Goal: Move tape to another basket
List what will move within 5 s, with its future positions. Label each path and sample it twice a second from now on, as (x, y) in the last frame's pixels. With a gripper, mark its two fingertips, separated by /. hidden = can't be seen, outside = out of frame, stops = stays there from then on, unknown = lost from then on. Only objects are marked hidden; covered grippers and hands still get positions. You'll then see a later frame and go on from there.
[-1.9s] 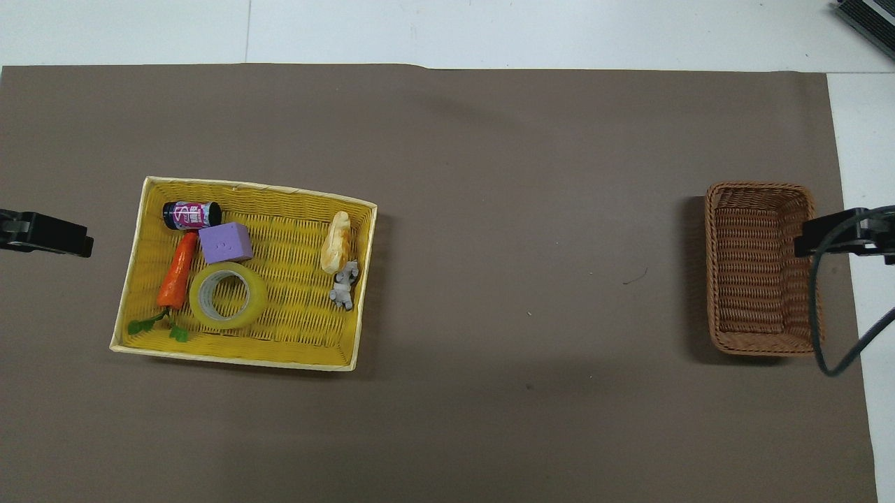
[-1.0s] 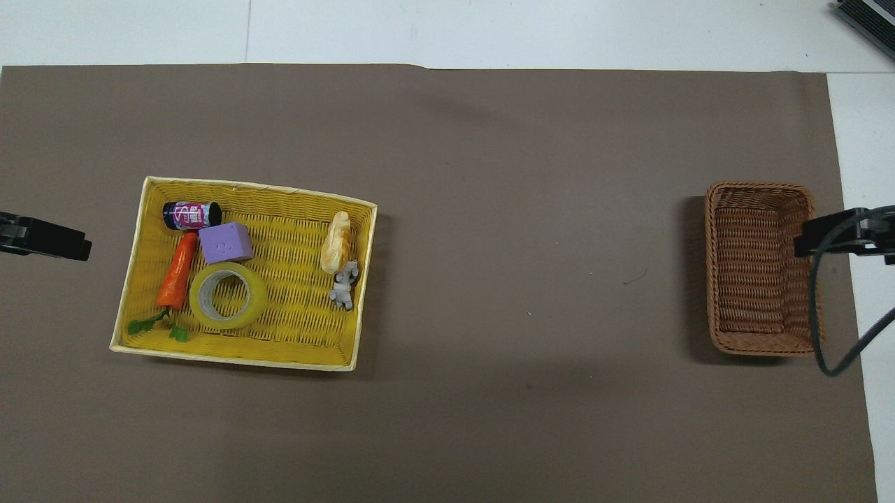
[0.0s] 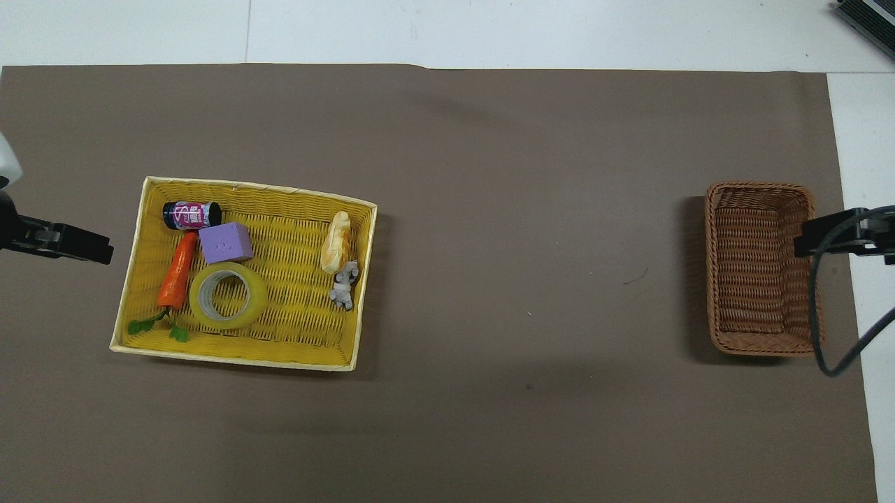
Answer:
yellow tape roll: (228, 296) (228, 296) (228, 296) (228, 296) (229, 302) (222, 302) (200, 284) (200, 272) (284, 264) (398, 271) (498, 305)
robot's left gripper: (103, 253)/(27, 243) (157, 269)/(93, 261) (180, 281)/(122, 273) (211, 303)/(159, 296) (217, 299)/(195, 295) (208, 303)/(197, 301) (170, 275)/(164, 274) (171, 268)/(164, 268) (261, 262)/(254, 261) (366, 269)/(360, 269) (476, 312)/(469, 313)
robot's right gripper: (884, 255)/(800, 248) (884, 255)/(800, 248) (884, 255)/(799, 248) (884, 256)/(799, 249) (884, 256)/(799, 249) (884, 256)/(799, 249) (883, 256)/(799, 249) (832, 266)/(758, 258) (806, 283)/(736, 276) (781, 285)/(716, 277) (685, 277)/(634, 267)

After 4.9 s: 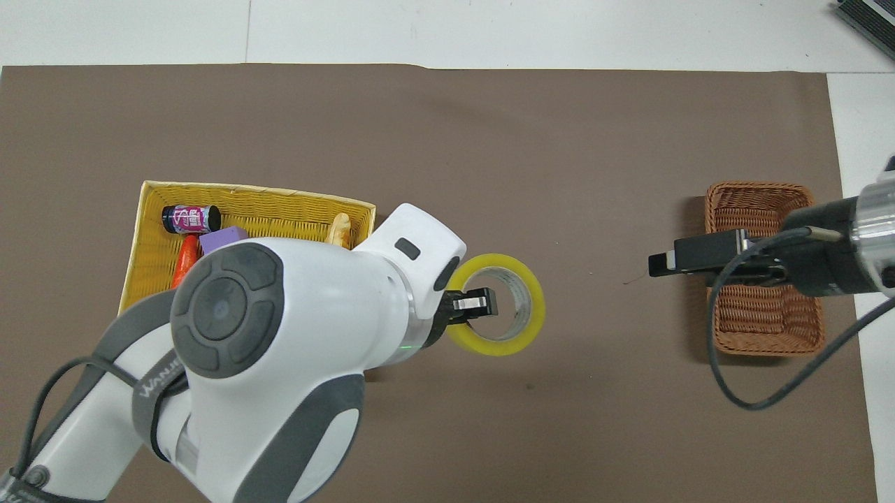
yellow tape roll: (494, 305) (539, 311) (578, 317) (580, 319) (583, 320) (584, 319) (588, 321) (595, 321) (628, 309) (700, 287) (783, 260)
robot's left gripper: (466, 308)/(459, 309) (537, 317)/(529, 318) (544, 320)/(536, 321) (546, 322)/(538, 324) (547, 322)/(539, 323) (549, 319)/(541, 321) (552, 322)/(545, 323) (583, 317)/(527, 328) (543, 296)/(473, 320) (425, 230)/(364, 259) (333, 221)/(270, 244)
robot's right gripper: (697, 277)/(645, 267) (648, 283)/(599, 279) (649, 282)/(607, 273) (647, 296)/(606, 295) (643, 301)/(602, 302) (630, 319)/(587, 324) (608, 324)/(590, 326) (605, 324)/(600, 324) (606, 324)/(601, 324) (697, 297)/(693, 296) (790, 262)/(786, 261)

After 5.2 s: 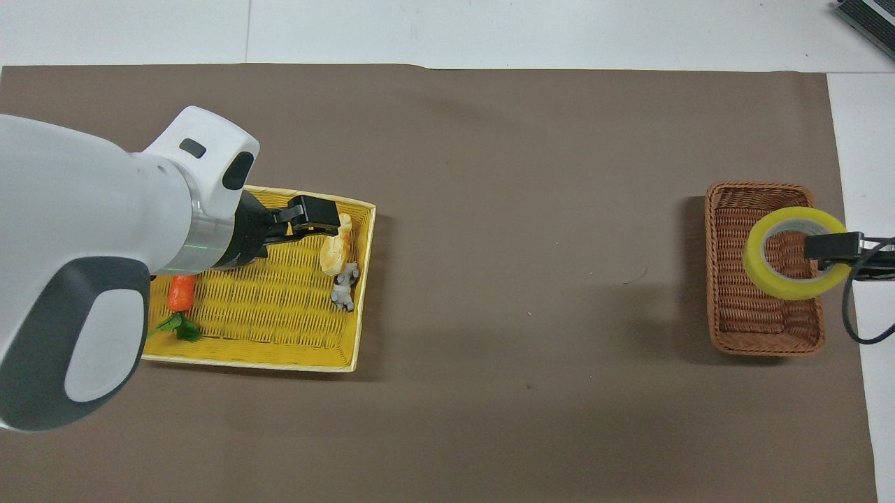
yellow tape roll: (797, 253) (785, 263) (776, 271) (771, 270) (766, 268) stops
robot's left gripper: (330, 225)/(265, 247) (333, 242)/(267, 262) (208, 218)/(149, 254) (150, 215)/(95, 257) (155, 217)/(100, 258) (149, 218)/(83, 248) (81, 205)/(4, 219) (84, 211)/(4, 218) (85, 219)/(4, 225) (77, 241)/outside (76, 241)/outside
robot's right gripper: (803, 264)/(799, 263) (789, 271)/(786, 270) (781, 278)/(778, 277) (775, 275)/(772, 274) (777, 273)/(763, 272) (805, 259)/(771, 257) (818, 223)/(772, 223) (794, 222)/(738, 214) (815, 242)/(749, 232) outside/(834, 247) (846, 275)/(759, 257)

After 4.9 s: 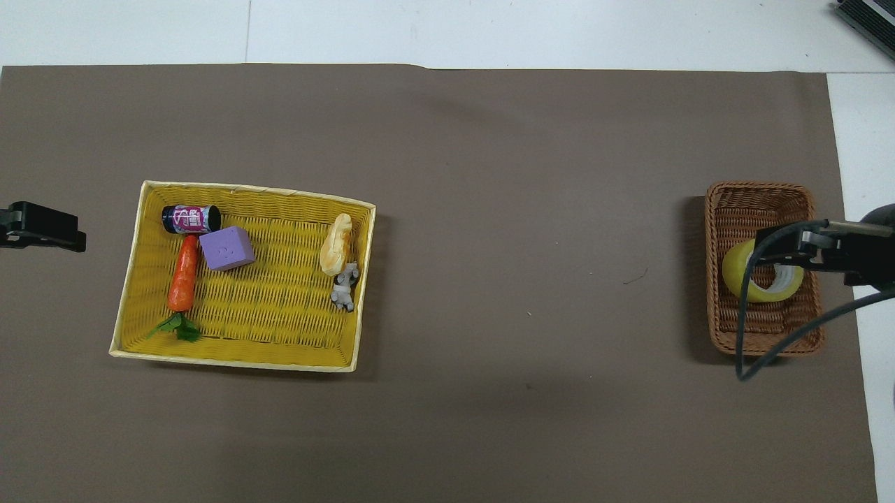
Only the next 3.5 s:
robot's right gripper: (846, 275)/(759, 257) outside/(827, 257) outside/(818, 255) (891, 277)/(805, 261) (889, 280)/(804, 273) (882, 282)/(797, 276) (872, 283)/(788, 278) (871, 284)/(787, 279)

